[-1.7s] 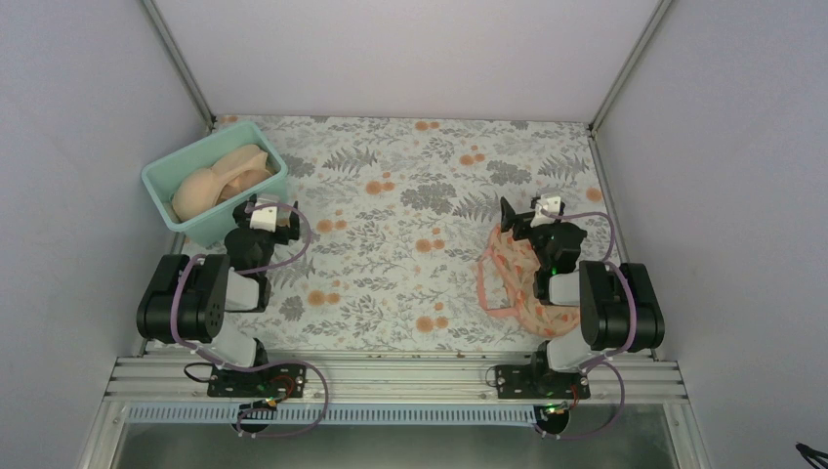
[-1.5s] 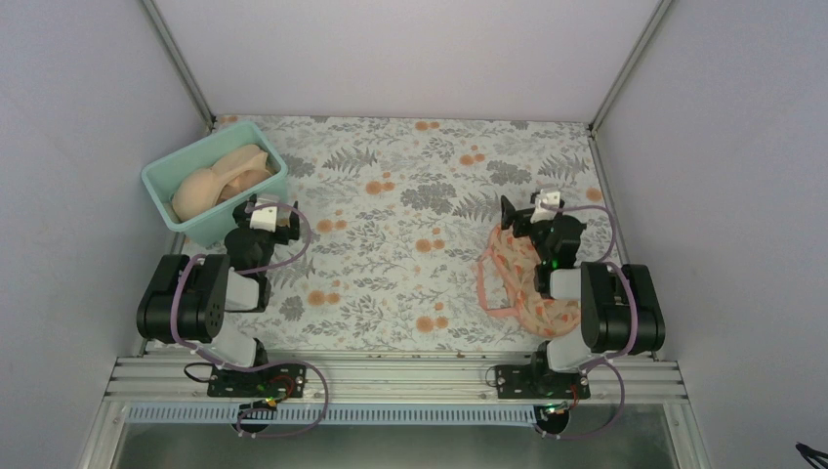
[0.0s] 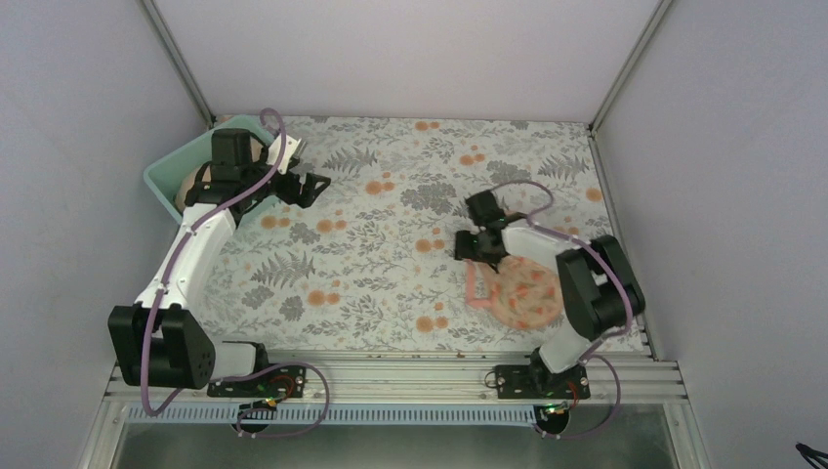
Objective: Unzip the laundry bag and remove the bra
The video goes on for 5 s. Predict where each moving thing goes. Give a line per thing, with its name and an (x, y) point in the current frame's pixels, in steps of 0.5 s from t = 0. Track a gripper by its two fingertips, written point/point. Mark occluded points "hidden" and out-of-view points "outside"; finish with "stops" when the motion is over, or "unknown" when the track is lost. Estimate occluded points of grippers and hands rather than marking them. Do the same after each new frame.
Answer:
peach floral mesh laundry bag: (519, 291) (446, 268) (402, 254) (402, 254) (395, 249) (379, 257) (361, 272) (351, 275) (345, 239) (331, 177) (320, 150)
robot's left gripper: (298, 160)/(329, 180) (294, 135)/(325, 160) (308, 166)/(336, 196) (340, 194)/(365, 225) (337, 194)/(364, 225) (341, 204)/(360, 239) (355, 232)/(361, 264) (358, 255)/(361, 280) (354, 250)/(354, 252) (340, 198)/(341, 199) (335, 176)/(336, 177)
robot's right gripper: (455, 252)/(479, 255) (351, 270)/(371, 257) (431, 231)/(459, 233) (450, 262)/(467, 268) (452, 257)/(453, 257) (407, 246)/(408, 244) (394, 253)/(394, 251) (394, 253)/(395, 251) (391, 270)/(398, 243) (385, 241)/(398, 218) (367, 230)/(375, 207)

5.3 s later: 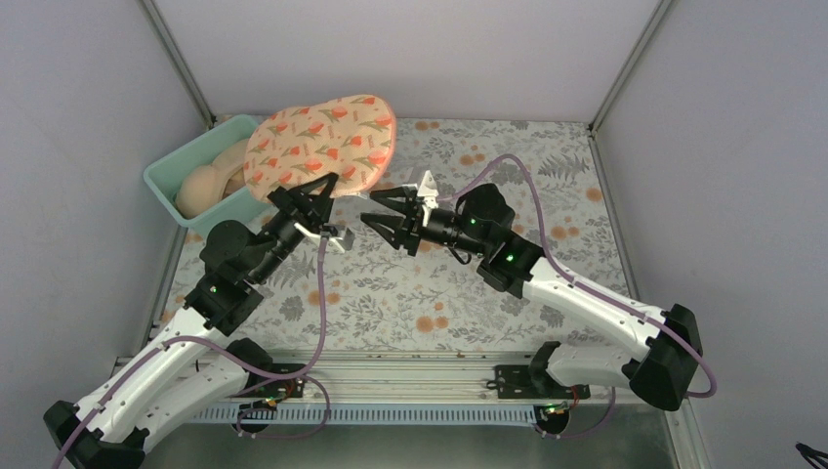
peach floral mesh laundry bag: (321, 146) (321, 149) (322, 151) (325, 169) (337, 205) (358, 238) (366, 247) (381, 246) stops
robot's left gripper: (335, 176)/(336, 177) (336, 177)/(337, 178) (339, 179)/(340, 180) (339, 188)/(340, 190) (350, 224)/(351, 226) (356, 223)/(368, 256) (363, 236)/(366, 246) (362, 238)/(363, 240) (357, 232)/(358, 233) (353, 229)/(367, 261) (361, 239)/(362, 241)
robot's right gripper: (361, 217)/(371, 196) (359, 207)/(369, 190) (358, 206)/(365, 195) (370, 206)/(371, 204) (395, 223)/(396, 222) (375, 244)/(376, 243) (373, 247)/(374, 245) (400, 233)/(401, 232) (419, 229)/(420, 228) (388, 238)/(389, 236) (376, 241)/(377, 240)

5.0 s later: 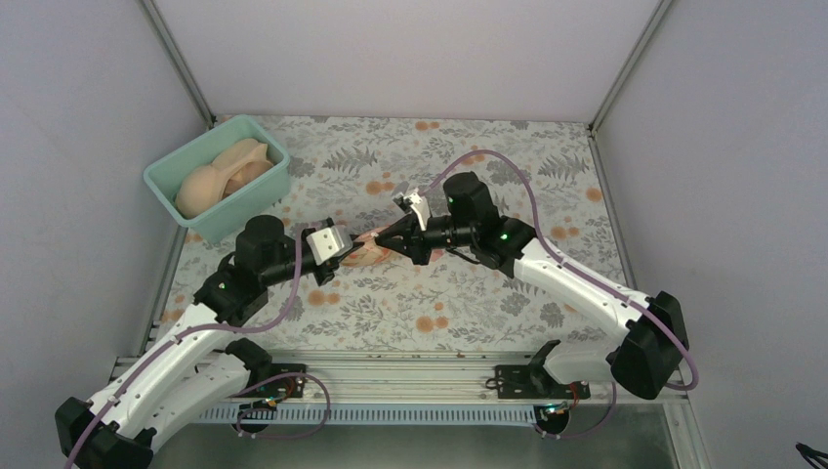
peach floral mesh laundry bag: (380, 249) (384, 244) (392, 248) (383, 272) (377, 281) (374, 276) (379, 272) (378, 276) (368, 281) stops
orange bra: hidden hidden hidden hidden hidden hidden hidden (371, 272) (356, 284) hidden hidden
robot's left gripper: (360, 238)/(362, 243) (359, 241)/(359, 243) (356, 245)/(357, 247) (352, 243)/(362, 276) (357, 251)/(363, 268) (359, 260)/(359, 261) (356, 260)/(356, 262) (352, 253)/(361, 288) (374, 250)/(384, 280) (381, 257)/(381, 259) (374, 260)/(375, 261)
robot's right gripper: (376, 241)/(377, 240) (400, 232)/(401, 231) (417, 237)/(418, 235) (385, 259)/(385, 258) (368, 268)/(369, 267) (376, 261)/(377, 260) (423, 245)/(424, 244) (406, 256)/(407, 255) (390, 258)/(390, 257) (386, 261)/(387, 260) (413, 248)/(414, 247)

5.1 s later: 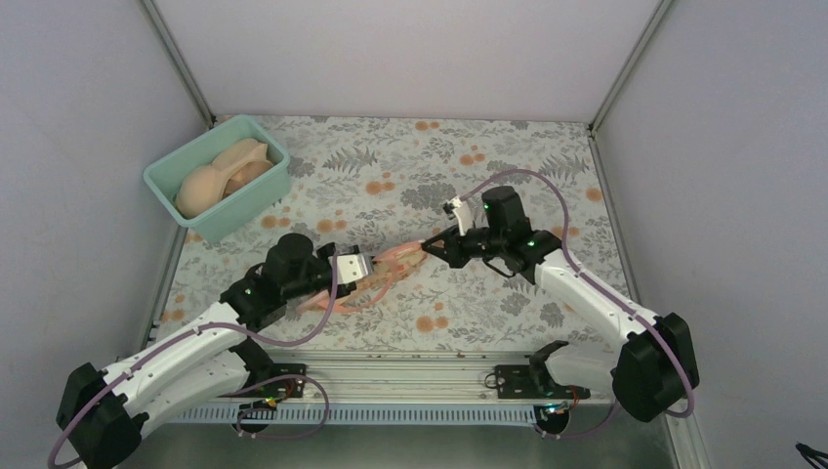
peach floral mesh laundry bag: (364, 279) (358, 287) (357, 293) (356, 294) (359, 286) (361, 281) (359, 280) (372, 290) stops
orange bra: hidden hidden (348, 299) (348, 301) hidden hidden hidden hidden (373, 288) stops
robot's left gripper: (374, 259)/(374, 260) (365, 267)/(368, 280) (378, 254)/(389, 287) (393, 266)/(397, 274) (394, 274)/(394, 275) (391, 279)/(391, 280) (385, 286)/(386, 287) (392, 284)/(389, 320) (321, 200)/(354, 224) (276, 263)/(304, 246) (294, 293)/(312, 276)
robot's right gripper: (424, 246)/(424, 245) (423, 256)/(424, 255) (403, 261)/(404, 260) (397, 262)/(398, 262) (426, 256)/(427, 255) (430, 268)/(431, 268) (433, 263)/(443, 262) (436, 239)/(448, 238) (394, 252)/(411, 245) (346, 302)/(372, 267) (354, 306)/(375, 270)

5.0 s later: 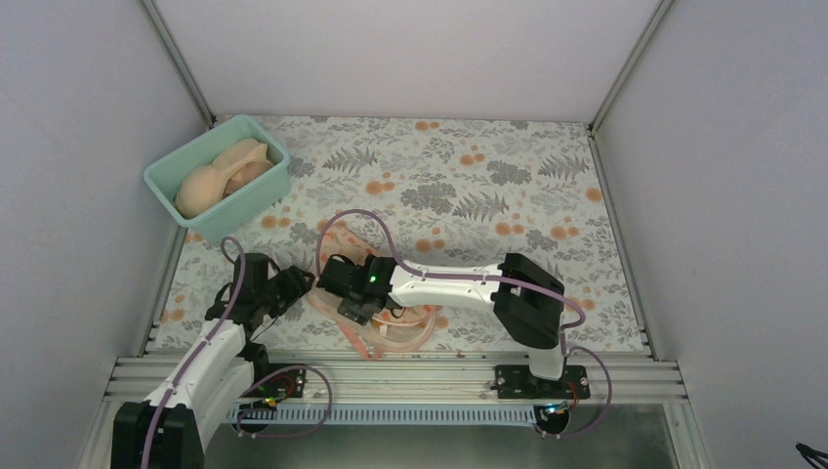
peach floral mesh laundry bag: (373, 290) (373, 290) (378, 286) (391, 275) (391, 275) (391, 275) (414, 267) (442, 259) stops
orange bra: (373, 288) (373, 288) (373, 288) (373, 288) (373, 288) (374, 287) (399, 278) (431, 267) stops
teal plastic bin: (216, 176) (216, 176) (216, 176) (216, 176) (216, 176) (216, 176) (216, 176) (216, 176) (216, 176) (216, 177) (240, 201)
beige bra: (222, 178) (222, 178) (222, 178) (222, 178) (222, 178) (222, 178) (222, 178) (222, 178) (222, 178) (223, 178) (244, 203)
robot's left gripper: (296, 291)/(312, 277) (305, 286)/(310, 282) (306, 285)/(310, 282) (306, 284)/(310, 281) (306, 285)/(310, 281) (297, 283)/(316, 268) (284, 199)/(317, 203) (262, 143)/(297, 177) (254, 150)/(280, 180) (269, 173)/(278, 184) (295, 211)/(297, 215)
robot's right gripper: (354, 305)/(375, 269) (353, 296)/(376, 261) (384, 257)/(414, 231) (441, 214)/(478, 208) (448, 247)/(481, 244) (464, 256)/(474, 255) (492, 247)/(493, 248) (517, 227)/(551, 240) (518, 219)/(554, 231) (516, 219)/(552, 231) (509, 218)/(542, 228)

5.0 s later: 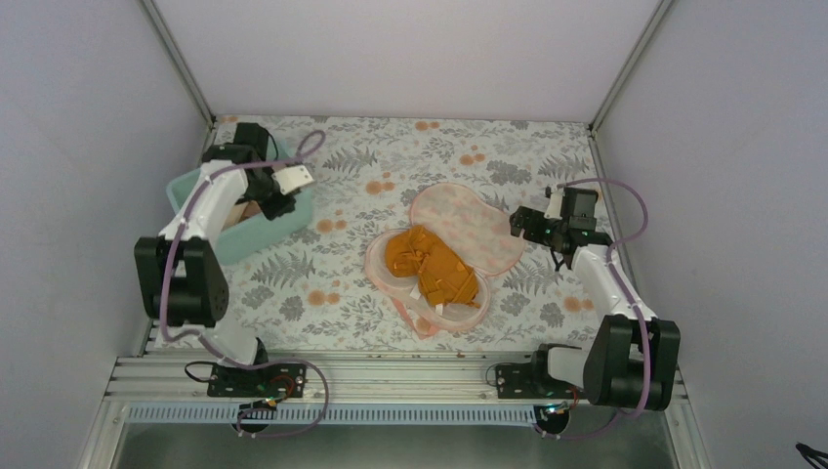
orange bra: (431, 267) (431, 267) (431, 267) (431, 267) (431, 265) (426, 258) (426, 257) (424, 258) (422, 251) (402, 228) (330, 211)
teal plastic bin: (239, 201) (275, 240) (296, 251) stops
beige bra: (243, 202) (281, 241) (303, 251) stops
robot's left gripper: (291, 206)/(293, 209) (326, 270)/(326, 274) (338, 275)/(341, 301) (330, 234)/(345, 285) (335, 241)/(348, 292) (346, 238)/(356, 286) (397, 233)/(403, 273) (401, 232)/(414, 272) (400, 236)/(409, 257) (342, 179)/(343, 180) (247, 209)/(248, 210)
robot's right gripper: (511, 218)/(545, 228) (458, 229)/(488, 228) (416, 270)/(440, 239) (438, 314)/(448, 274) (444, 294)/(450, 275) (442, 279)/(443, 277) (455, 287)/(456, 284) (459, 279)/(459, 277) (452, 270)/(453, 267) (417, 254)/(417, 251) (328, 235)/(329, 233)

